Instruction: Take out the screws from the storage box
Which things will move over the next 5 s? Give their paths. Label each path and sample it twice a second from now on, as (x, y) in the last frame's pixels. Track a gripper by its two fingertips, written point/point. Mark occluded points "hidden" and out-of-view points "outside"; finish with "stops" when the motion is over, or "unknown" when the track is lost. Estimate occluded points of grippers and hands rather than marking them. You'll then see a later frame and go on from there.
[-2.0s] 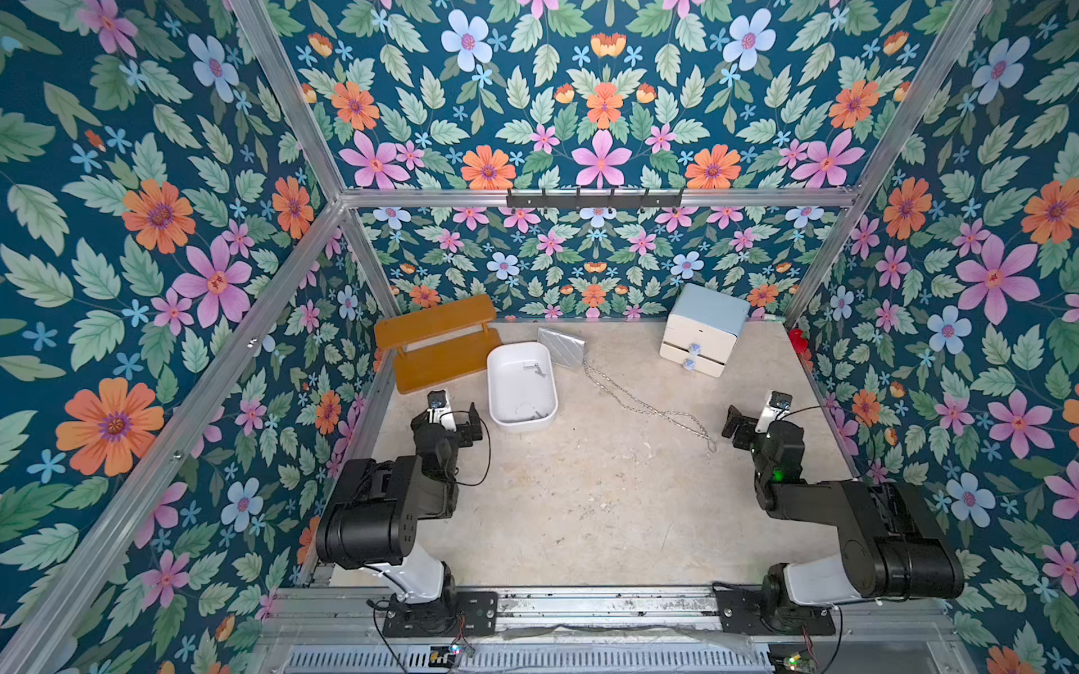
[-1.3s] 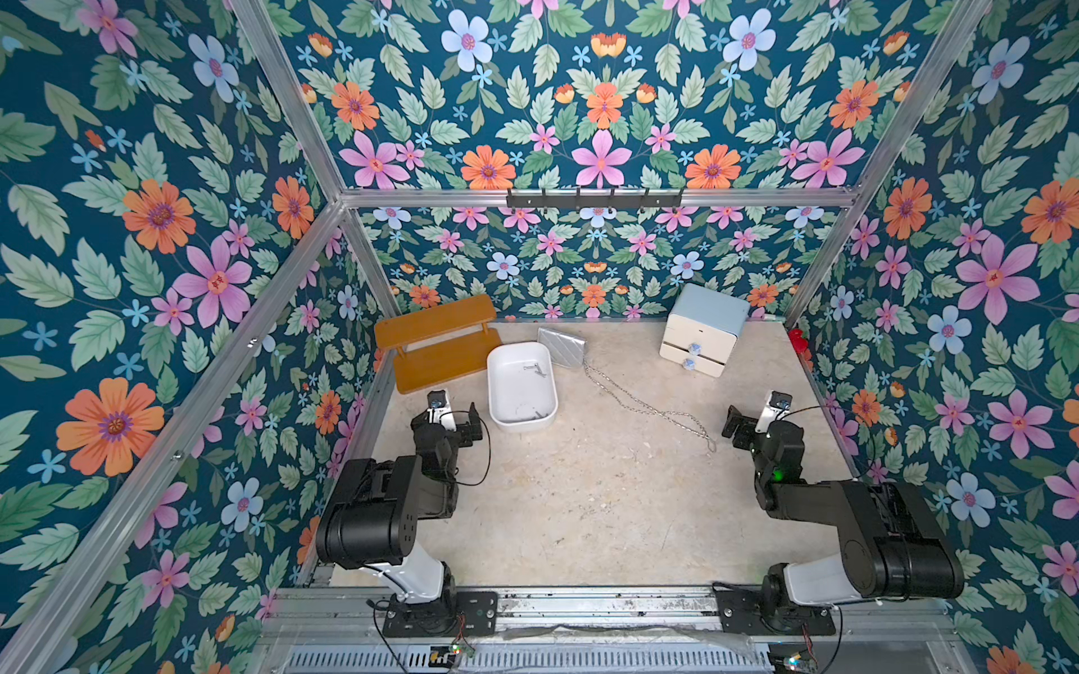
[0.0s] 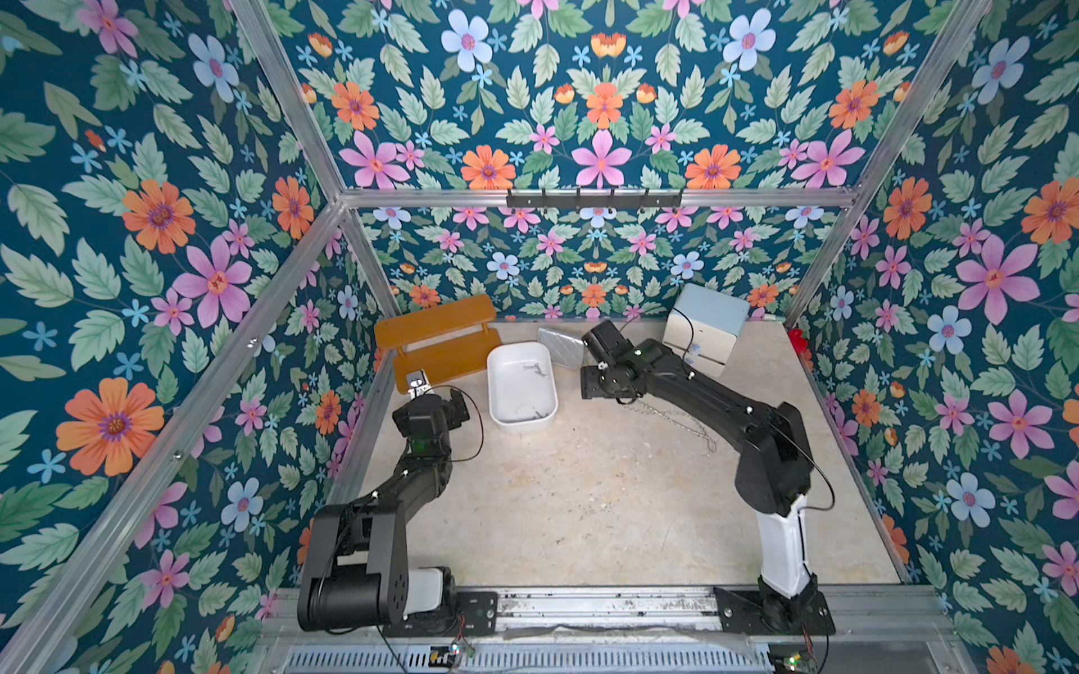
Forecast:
white storage box: (523, 386) (523, 386) (523, 386) (523, 386) (531, 388) (560, 420) (584, 445) (605, 467) stops
metal screw: (533, 367) (533, 367) (533, 367) (533, 367) (539, 369) (553, 416) (569, 448) (590, 463) (591, 466) hidden hidden
metal screw: (539, 369) (539, 369) (539, 369) (539, 369) (546, 371) (558, 397) (570, 424) (597, 447) (609, 445) hidden hidden
metal screw: (528, 366) (528, 366) (528, 366) (528, 366) (528, 366) (543, 415) (561, 449) (580, 463) (584, 465) hidden hidden
metal screw: (538, 415) (538, 415) (538, 415) (538, 415) (545, 416) (557, 440) (568, 464) (583, 487) stops
metal screw: (523, 420) (523, 420) (523, 420) (523, 420) (529, 421) (545, 450) (561, 473) (578, 492) stops
robot's left gripper: (408, 404)/(448, 391) (409, 407)/(450, 393) (409, 406)/(450, 393) (409, 406)/(449, 393) (408, 409)/(449, 395) (424, 406)/(460, 389) (463, 420)/(497, 402) (473, 430)/(507, 412) (495, 437)/(529, 423) (501, 454)/(536, 442) (503, 462)/(538, 450)
robot's right gripper: (585, 387)/(614, 386) (554, 394)/(576, 393) (552, 401)/(571, 399) (554, 399)/(561, 399) (564, 402)/(567, 402) (605, 437)/(607, 437) (620, 475)/(623, 476) (642, 502)/(644, 502) (635, 457)/(671, 458) (597, 455)/(609, 452) (585, 467)/(595, 463)

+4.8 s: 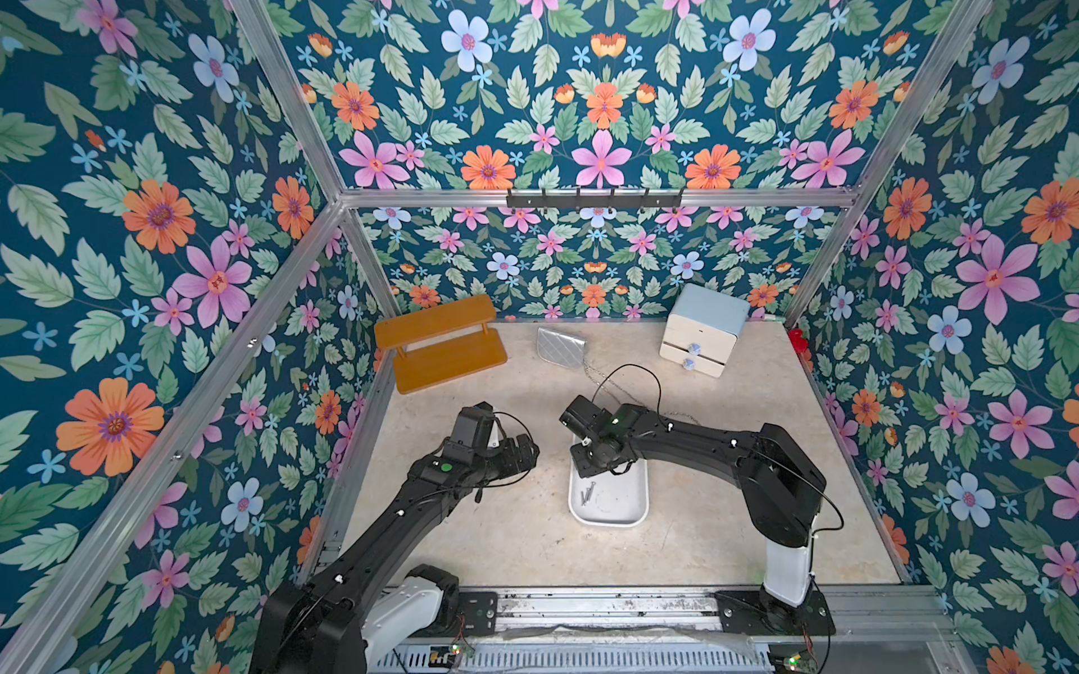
robot's right gripper: (584, 465)/(594, 462) (592, 470)/(601, 467) (594, 469)/(595, 468) (629, 429)/(631, 429) (717, 481)/(719, 482) (712, 478)/(720, 483) (682, 421)/(698, 425) (622, 432)/(633, 430) (610, 443)/(620, 440) stops

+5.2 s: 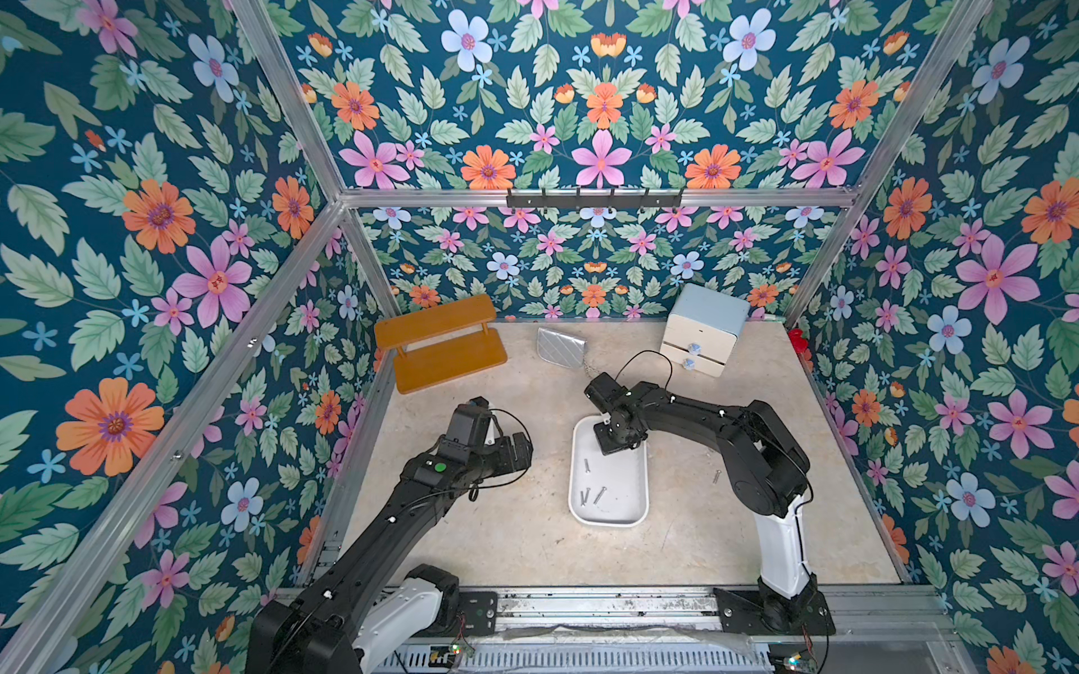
robot's left gripper: (493, 457)/(532, 448) (521, 443)/(551, 439) (586, 455)/(618, 457) (584, 461)/(609, 461) (586, 464)/(609, 464) (586, 472)/(609, 471) (587, 471)/(601, 469) (588, 458)/(592, 457) (591, 454)/(592, 454) (565, 432)/(567, 431) (505, 479)/(506, 478)
robot's right gripper: (613, 445)/(614, 445) (627, 423)/(629, 422) (713, 467)/(715, 468) (718, 474)/(722, 476) (719, 473)/(728, 477) (720, 474)/(729, 477) (721, 475)/(730, 479) (721, 475)/(730, 479) (719, 466)/(729, 470) (657, 448)/(667, 449) (609, 468)/(619, 468)

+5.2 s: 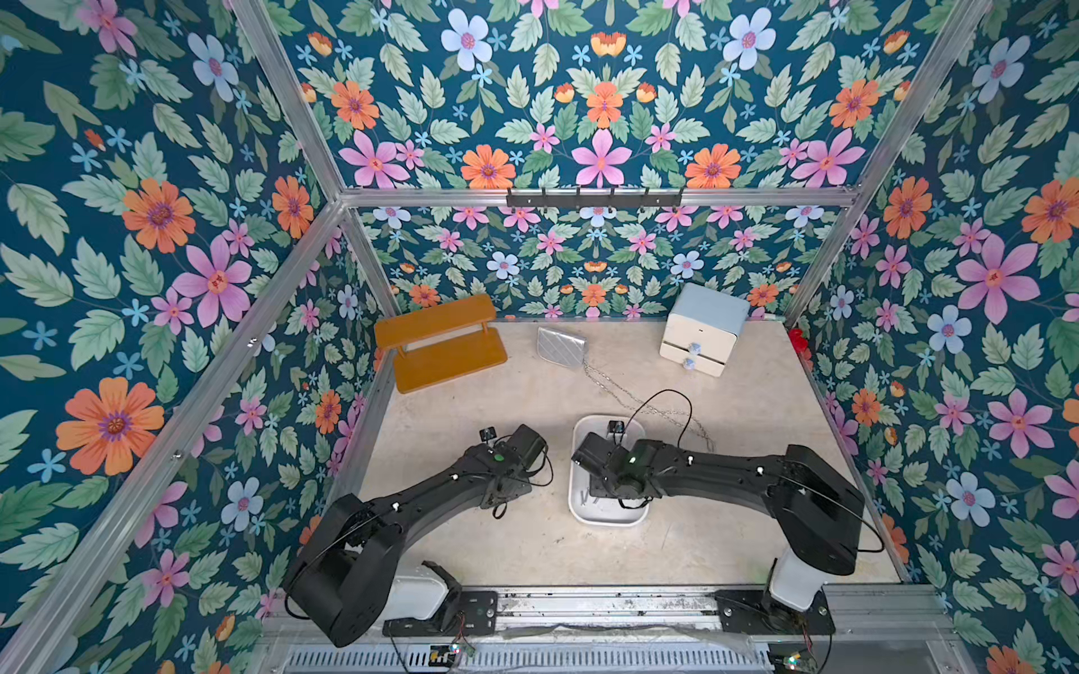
metal screw: hidden hidden hidden hidden hidden hidden hidden hidden (738, 504) (741, 524) (728, 540)
metal screw: (599, 495) hidden hidden hidden hidden hidden hidden hidden hidden (614, 514) hidden
robot's left gripper: (502, 488)/(503, 488) (503, 489)/(504, 489) (497, 481)/(518, 472) (492, 456)/(524, 442) (543, 435)/(576, 429) (580, 458)/(609, 463) (585, 484)/(612, 490) (578, 496)/(604, 501) (585, 498)/(601, 500) (617, 486)/(618, 486) (579, 489)/(605, 499)
robot's right gripper: (603, 481)/(613, 482) (599, 488)/(611, 490) (601, 489)/(602, 489) (602, 468)/(604, 469) (693, 465)/(694, 466) (728, 480)/(729, 481) (724, 478)/(726, 479) (716, 471)/(731, 481) (721, 454)/(742, 467) (726, 458)/(748, 471) (727, 458)/(749, 472)

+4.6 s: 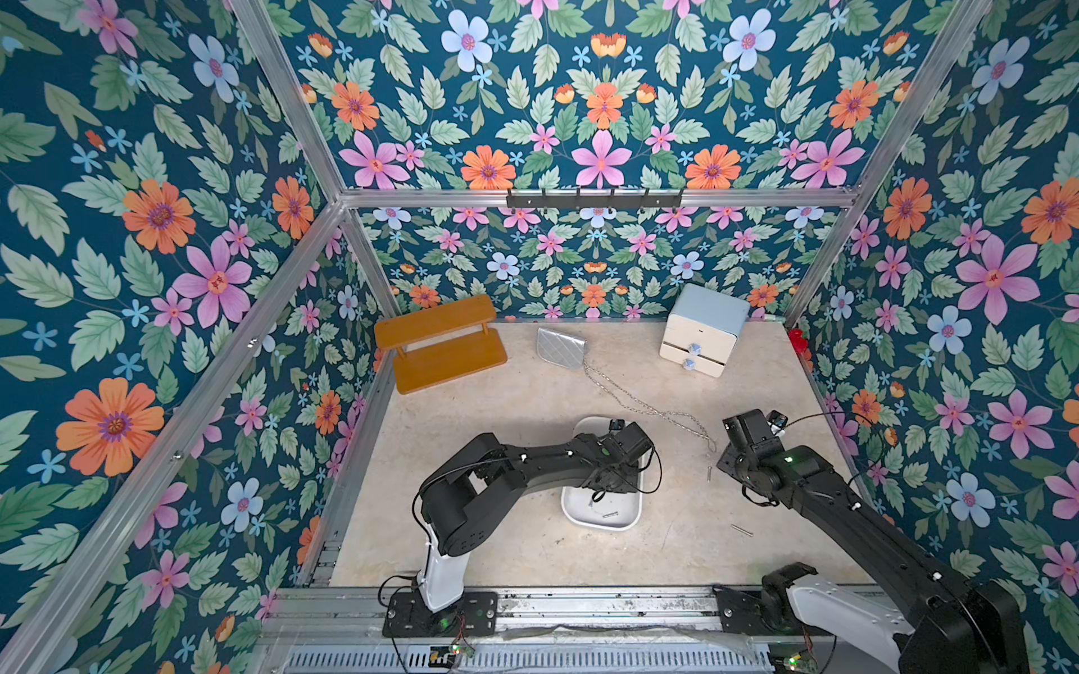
metal screw: (710, 472) (722, 479) (732, 492) (731, 512) (718, 520) (706, 523) (700, 521) (705, 523) (715, 524) (724, 521) (730, 517)
metal screw: (742, 529) (725, 542) (707, 546) (695, 543) (693, 543) (695, 543) (701, 546) (712, 549) (726, 547) (735, 540) (739, 534)
robot's left gripper: (616, 485)/(620, 486) (575, 493)/(600, 505) (585, 516)/(613, 528) (610, 530)/(611, 530) (620, 488)/(621, 488) (608, 478)/(616, 480) (604, 491)/(626, 496) (608, 479)/(628, 490) (602, 460)/(613, 487) (619, 467)/(614, 496) (633, 488)/(624, 511)

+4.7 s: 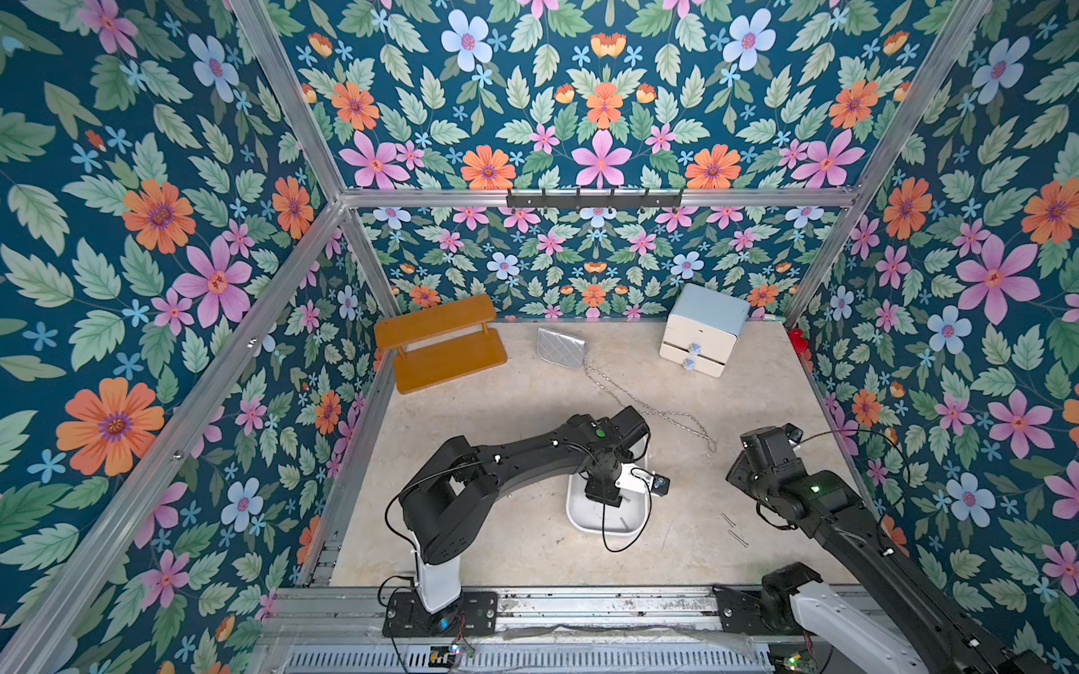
robot's left gripper: (624, 476)/(616, 503) (632, 491)/(623, 515) (630, 503)/(629, 506) (631, 499)/(630, 501) (631, 465)/(631, 466) (615, 441)/(618, 452) (620, 448)/(638, 467) (620, 471)/(655, 498) (586, 403)/(632, 415) (510, 417)/(554, 412) (501, 416)/(543, 407)
robot's right gripper: (733, 467)/(758, 483) (733, 468)/(758, 484) (737, 470)/(762, 487) (739, 469)/(764, 486) (740, 468)/(765, 484) (732, 466)/(756, 481) (737, 468)/(761, 484) (736, 472)/(760, 488) (657, 447)/(684, 453) (578, 468)/(601, 464) (576, 491)/(597, 485)

